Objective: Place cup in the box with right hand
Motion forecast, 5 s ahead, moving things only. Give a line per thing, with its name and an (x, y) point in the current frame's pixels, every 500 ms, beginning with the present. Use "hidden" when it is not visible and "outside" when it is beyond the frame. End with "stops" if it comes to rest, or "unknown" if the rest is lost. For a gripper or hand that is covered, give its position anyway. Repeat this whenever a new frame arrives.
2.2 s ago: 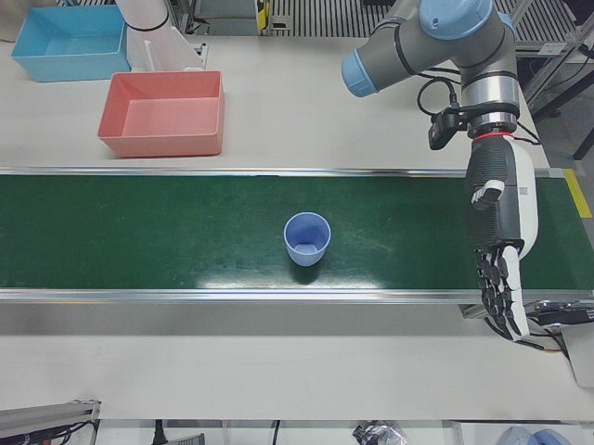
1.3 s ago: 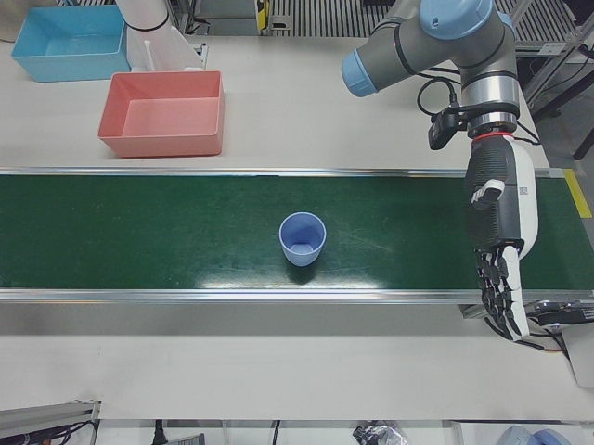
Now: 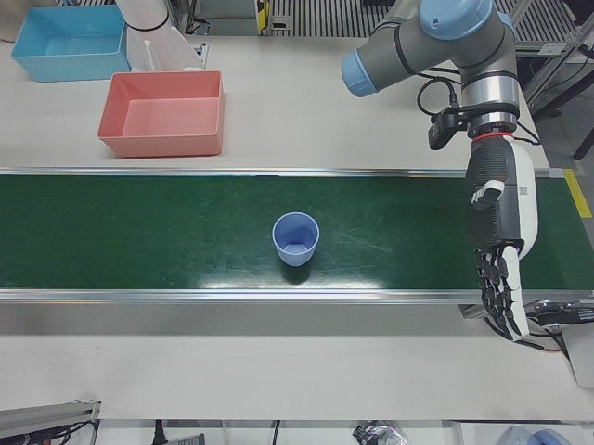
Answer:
blue plastic cup: (296, 238) (291, 238) (287, 238) (283, 238) (279, 238) (275, 238) (272, 238) (268, 238) (264, 238) (261, 238) (256, 238)

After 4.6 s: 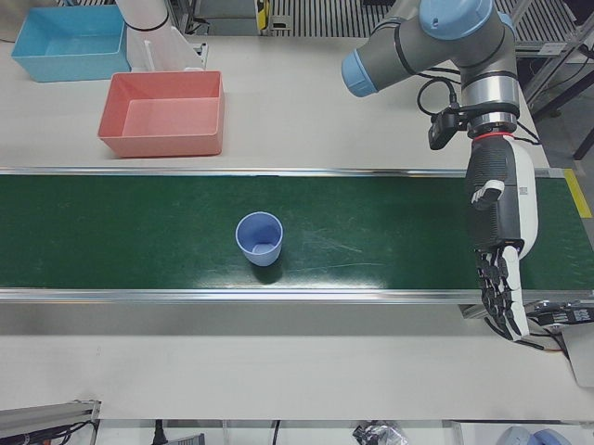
blue plastic cup: (260, 238) (255, 238) (251, 238) (247, 238) (244, 238) (240, 238) (237, 238) (234, 238) (230, 238) (227, 238) (224, 238)

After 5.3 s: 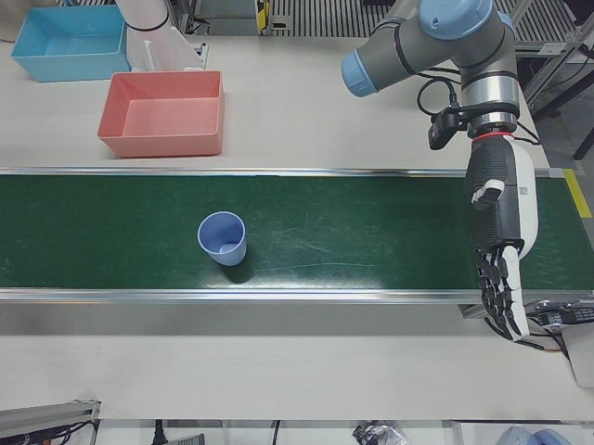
blue plastic cup: (223, 238) (220, 238) (217, 238) (213, 238) (210, 238) (207, 238) (203, 238) (199, 238) (196, 238) (192, 238) (188, 238)

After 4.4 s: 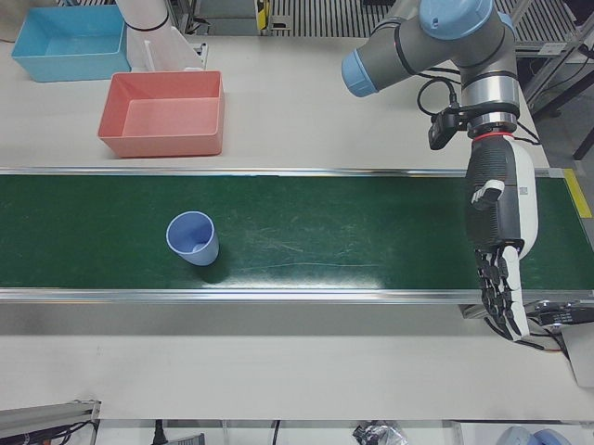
blue plastic cup: (193, 238) (189, 238) (186, 238) (182, 238) (179, 238) (175, 238) (172, 238) (169, 238) (165, 238) (162, 238) (158, 238)

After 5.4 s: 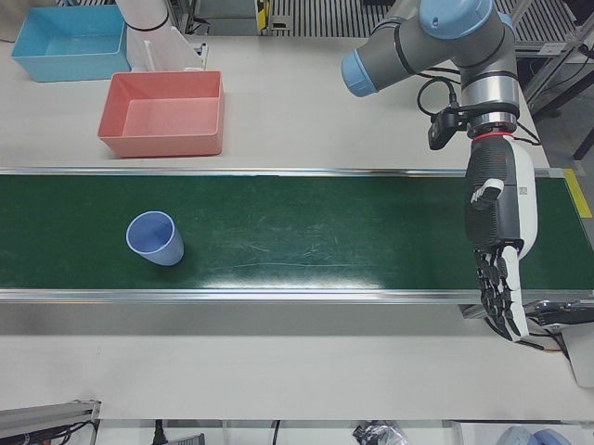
blue plastic cup: (155, 238) (151, 238) (148, 238) (144, 238) (140, 238) (136, 238) (133, 238) (129, 238) (126, 238) (122, 238) (119, 238)

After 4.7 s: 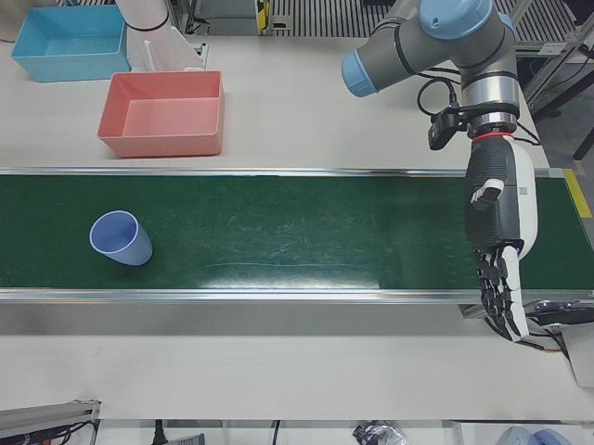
blue plastic cup: (121, 238) (117, 238) (114, 238) (111, 238) (107, 238) (104, 238) (101, 238) (97, 238) (94, 238) (90, 238) (87, 238)

